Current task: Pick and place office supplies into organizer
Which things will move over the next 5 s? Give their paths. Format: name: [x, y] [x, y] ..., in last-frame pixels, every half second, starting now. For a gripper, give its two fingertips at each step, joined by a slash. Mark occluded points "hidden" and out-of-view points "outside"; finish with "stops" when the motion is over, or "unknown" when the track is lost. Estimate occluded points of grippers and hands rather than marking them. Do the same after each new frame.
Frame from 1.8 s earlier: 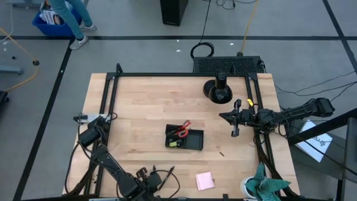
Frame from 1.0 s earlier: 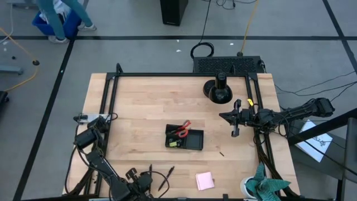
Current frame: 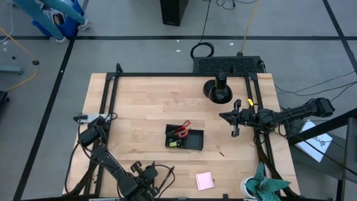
robot's left gripper: [152, 175]/[152, 175] [160, 176]/[160, 176] [153, 185]/[153, 185] [146, 184]/[146, 184] [150, 182]/[150, 182] [152, 170]/[154, 172] [149, 167]/[155, 173] [149, 168]/[155, 176] [152, 171]/[155, 176] [156, 172]/[157, 173] [165, 158]/[165, 158]

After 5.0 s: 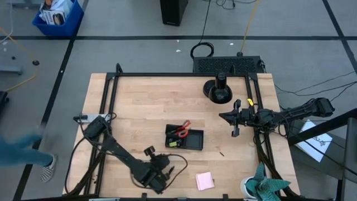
black marker pen: hidden [167, 145] [174, 130] [177, 127] [176, 128] [176, 130] stops
robot's left gripper: [165, 158]/[165, 158] [169, 145]/[169, 145] [177, 130]/[177, 130] [178, 124]/[178, 125] [180, 125]/[180, 126] [181, 128]/[181, 128] [182, 127]/[182, 128] [181, 124]/[181, 129] [170, 129]/[172, 134] [172, 158]/[174, 163] [169, 167]/[172, 173]

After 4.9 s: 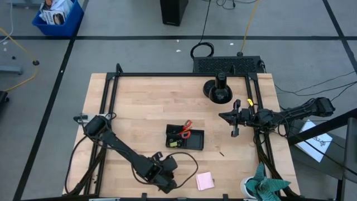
black ballpoint pen: [166, 178] [166, 178] [166, 178] hidden hidden hidden [171, 143] [177, 134] [179, 131] stops
robot's left gripper: [171, 167]/[173, 172] [168, 165]/[173, 173] [167, 167]/[172, 175] [168, 171]/[169, 172] [175, 178]/[175, 179] [178, 154]/[178, 154] [173, 140]/[173, 140] [181, 129]/[181, 129] [184, 128]/[184, 129] [180, 129]/[180, 129] [181, 130]/[181, 130]

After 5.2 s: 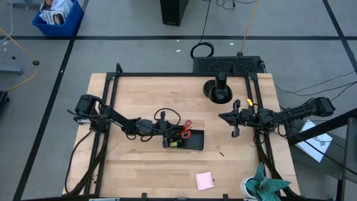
robot's left gripper: [181, 127]/[181, 130] [180, 123]/[180, 130] [169, 144]/[169, 146] [170, 166]/[170, 166] [176, 174]/[176, 174] [181, 157]/[182, 158] [181, 160]/[181, 161] [179, 168]/[179, 168] [177, 172]/[177, 172] stops
robot's right gripper: [219, 115]/[219, 115] [219, 115]/[219, 115] [219, 115]/[219, 115] [218, 117]/[218, 117] [216, 120]/[216, 120] [216, 126]/[216, 126] [207, 145]/[206, 141] [209, 177]/[209, 177] [208, 192]/[208, 191] [208, 194]/[208, 194] [205, 190]/[205, 190]

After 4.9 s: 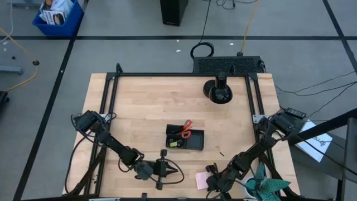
pink sticky note pad: [204, 180] [197, 170] stops
robot's left gripper: [179, 171]/[178, 171] [178, 170]/[178, 171] [178, 172]/[178, 174] [184, 179]/[184, 180] [189, 172]/[189, 173] [189, 164]/[189, 165] [190, 159]/[190, 160] [190, 158]/[190, 159] [190, 164]/[190, 165] stops
robot's right gripper: [207, 192]/[207, 192] [198, 181]/[198, 181] [195, 184]/[195, 184] [196, 170]/[196, 170] [205, 178]/[205, 178] [203, 183]/[202, 175] [199, 184]/[198, 175] [198, 180]/[197, 172] [200, 174]/[199, 168] stops

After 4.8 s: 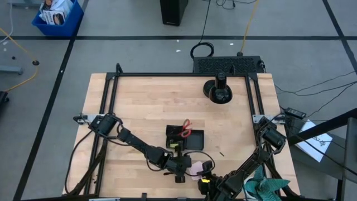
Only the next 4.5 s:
robot's right gripper: [199, 174]/[199, 170] [199, 174]/[199, 170] [199, 174]/[199, 170] [200, 174]/[199, 170] [200, 174]/[200, 169] [200, 177]/[200, 172] [204, 181]/[203, 175] [204, 180]/[203, 173] [204, 176]/[204, 176] [204, 175]/[204, 175]

